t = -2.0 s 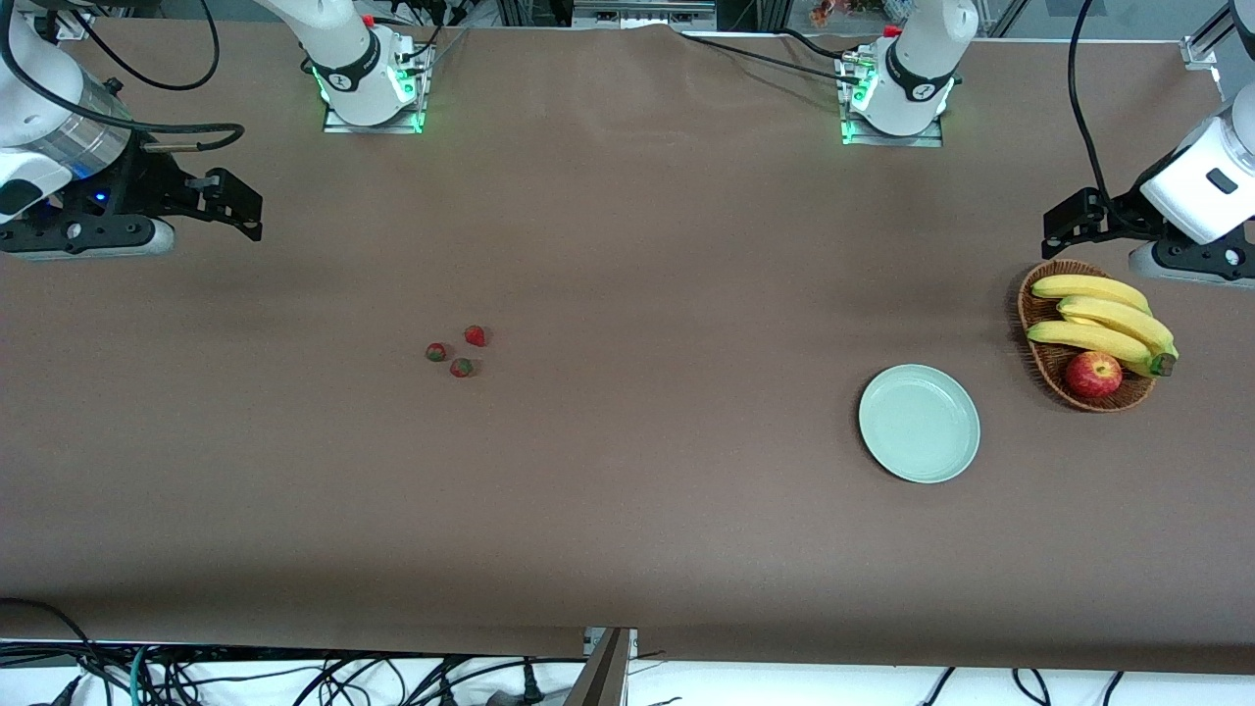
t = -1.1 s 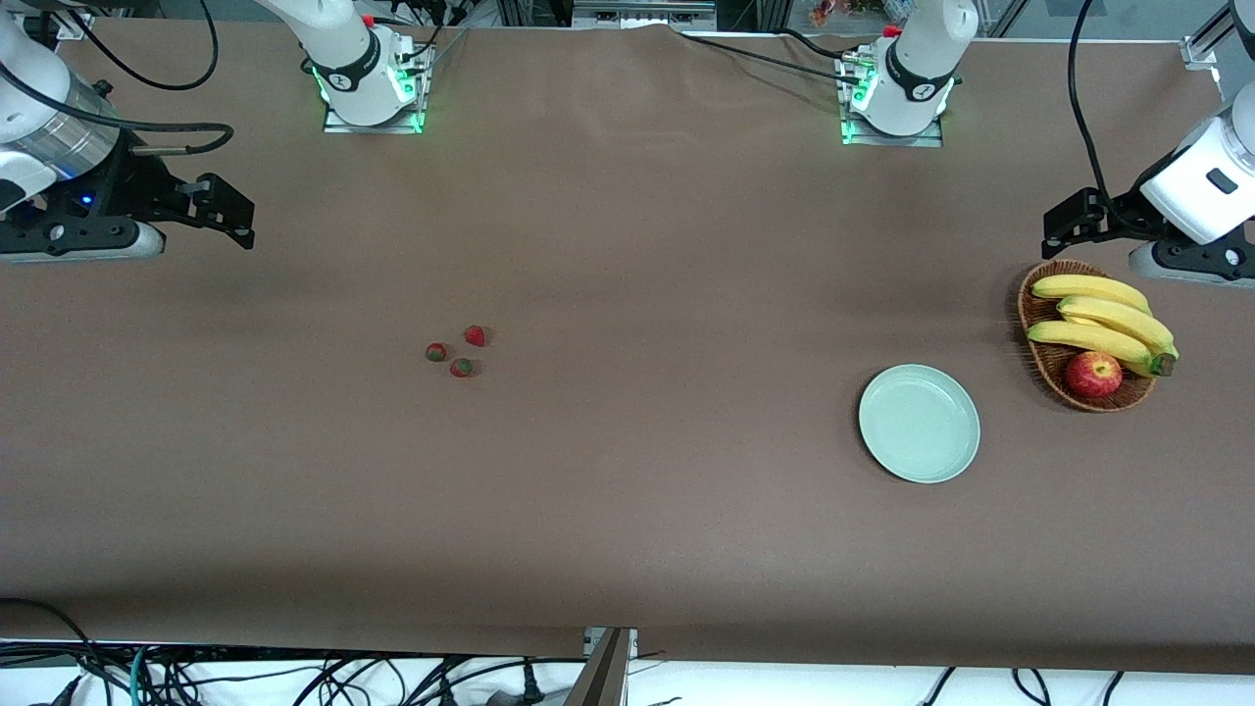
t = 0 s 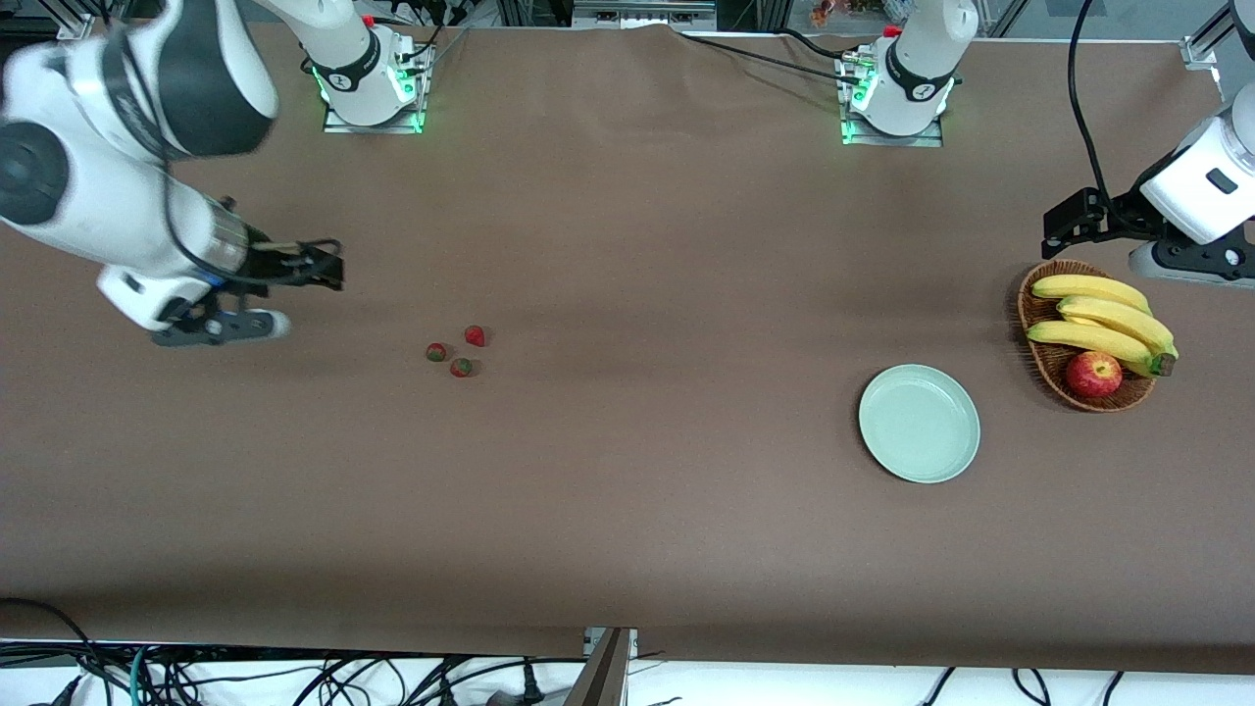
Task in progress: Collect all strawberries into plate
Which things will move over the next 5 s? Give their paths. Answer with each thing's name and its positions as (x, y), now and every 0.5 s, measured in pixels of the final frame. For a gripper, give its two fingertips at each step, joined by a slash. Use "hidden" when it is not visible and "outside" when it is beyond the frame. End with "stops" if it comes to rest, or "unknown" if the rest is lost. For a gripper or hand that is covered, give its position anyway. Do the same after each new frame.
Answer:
strawberry with green top: (437, 353) (437, 353) (437, 353) (436, 353) (480, 354) (564, 355) (648, 356) (736, 335) (750, 342) (735, 357) (729, 359)
robot's left gripper: (1046, 252)/(1126, 262) (1046, 252)/(1126, 262) (1046, 252)/(1126, 262) (1045, 252)/(1126, 262) (1045, 252)/(1125, 262) (1044, 252)/(1125, 262) (1044, 252)/(1124, 262) (1044, 252)/(1124, 262) (1044, 252)/(1124, 262) (1044, 252)/(1124, 262) (1017, 259)/(1095, 271)
robot's right gripper: (274, 293)/(340, 287) (367, 336)/(421, 330) (403, 346)/(452, 340) (415, 348)/(449, 344) (427, 353)/(442, 351) (460, 364)/(477, 365) (616, 367)/(632, 371) (739, 329)/(753, 332) (757, 337)/(770, 341) (743, 351)/(757, 354) (709, 370)/(724, 372)

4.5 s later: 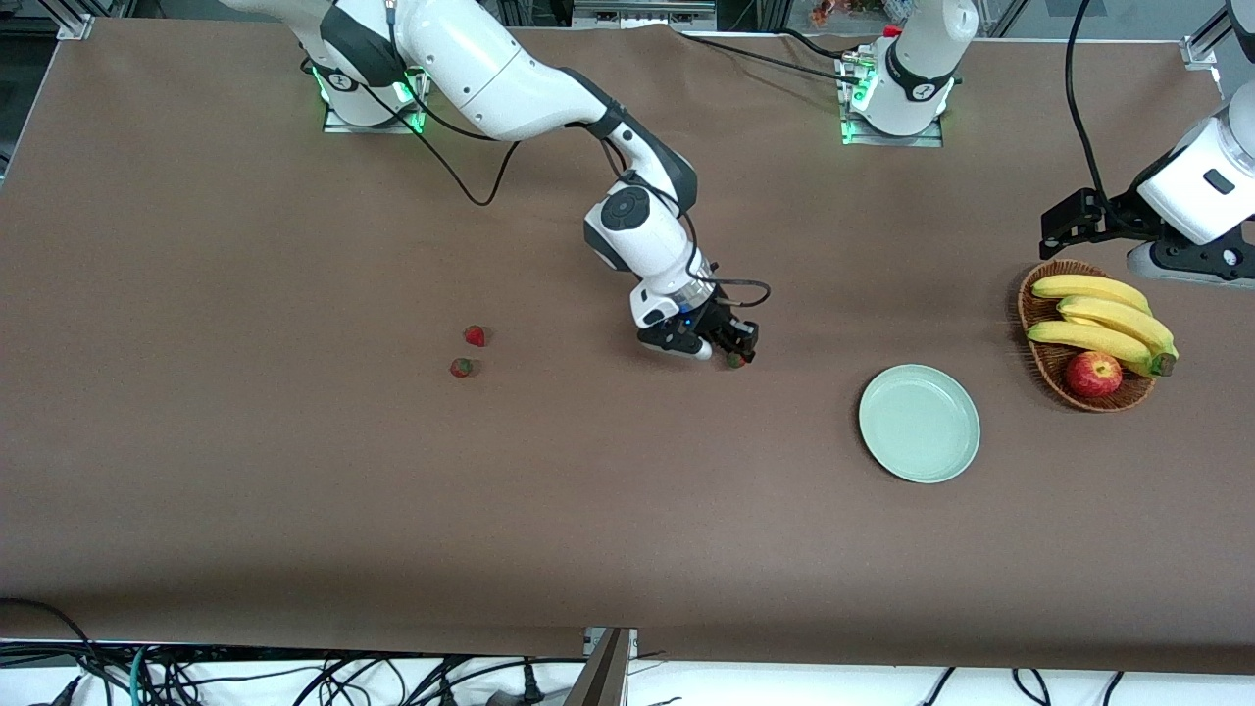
strawberry with green top: (461, 367) (461, 367) (461, 367) (461, 367) hidden hidden hidden hidden hidden hidden (740, 354)
robot's left gripper: (1044, 253)/(1124, 262) (1016, 260)/(1093, 272) (1015, 261)/(1092, 273) (916, 328)/(976, 340) (744, 353)/(798, 358) (704, 366)/(753, 372) (705, 361)/(729, 365) (769, 367)/(790, 369) (877, 392)/(897, 399) (917, 403)/(934, 413) (902, 399)/(940, 421)
robot's right gripper: (738, 355)/(752, 358) (706, 370)/(723, 373) (658, 375)/(704, 383) (526, 393)/(583, 399) (439, 387)/(491, 394) (436, 376)/(478, 383) (453, 376)/(470, 379) (478, 381)/(494, 385) (579, 394)/(594, 398) (707, 369)/(721, 374) (708, 373)/(736, 382)

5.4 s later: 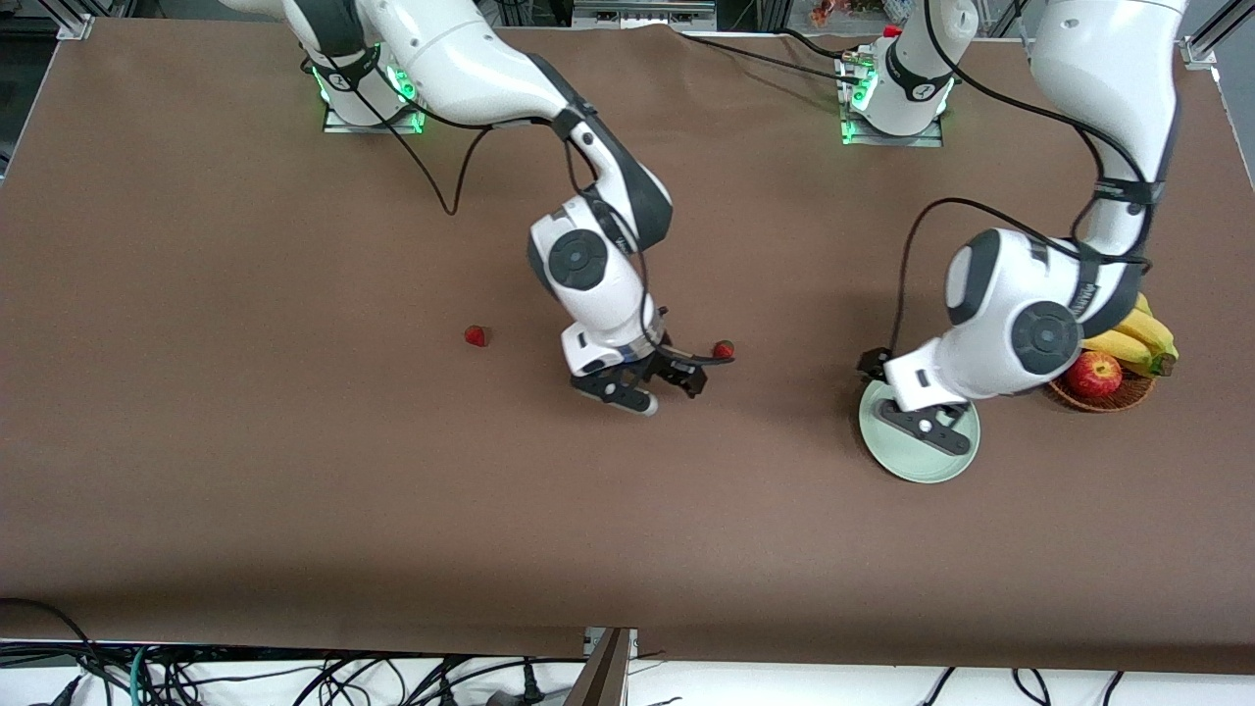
strawberry with green top: (724, 351) (710, 345) hidden hidden hidden hidden hidden hidden hidden (888, 414) (888, 414)
red strawberry: (475, 335) hidden (475, 335) hidden hidden hidden hidden hidden (730, 375) (735, 360) hidden
robot's left gripper: (861, 376)/(912, 401) (748, 365)/(799, 376) (681, 339)/(731, 341) (698, 343)/(727, 345) (738, 352)/(757, 353) (850, 385)/(869, 390) (886, 405)/(902, 415) (876, 402)/(907, 424) (847, 384)/(898, 410) (769, 364)/(823, 372) (722, 352)/(772, 353)
robot's right gripper: (647, 380)/(689, 394) (494, 389)/(542, 395) (445, 369)/(488, 372) (457, 352)/(496, 354) (461, 342)/(492, 343) (473, 349)/(489, 349) (560, 379)/(576, 383) (666, 398)/(680, 404) (667, 390)/(699, 406) (598, 395)/(642, 413) (484, 382)/(538, 402)

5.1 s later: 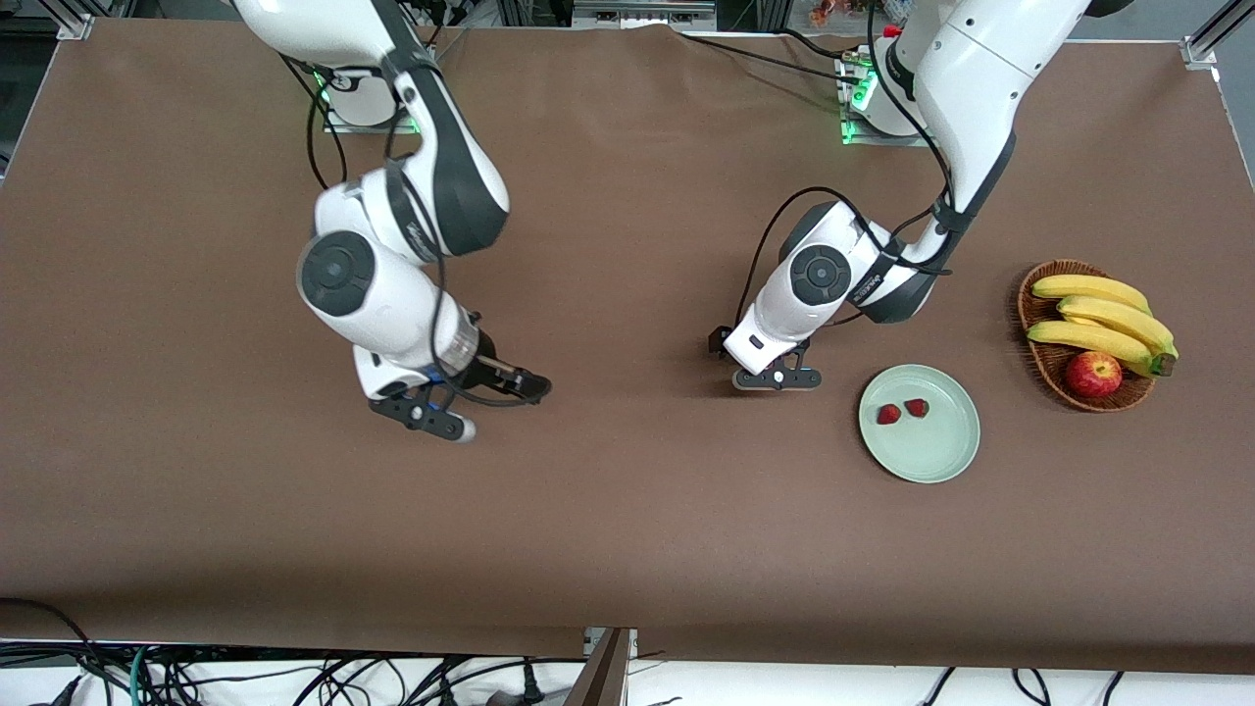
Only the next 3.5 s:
robot's left gripper: (722, 351)/(772, 352) (727, 358)/(759, 359) (752, 369)/(770, 369) (836, 382)/(856, 387) (915, 422)/(934, 431) (913, 431)/(955, 455) (955, 364)/(1023, 390) (1002, 289)/(1081, 300)
robot's right gripper: (476, 378)/(531, 397) (387, 331)/(448, 344) (270, 273)/(339, 278) (246, 267)/(318, 269) (189, 270)/(265, 276) (178, 270)/(255, 277) stops

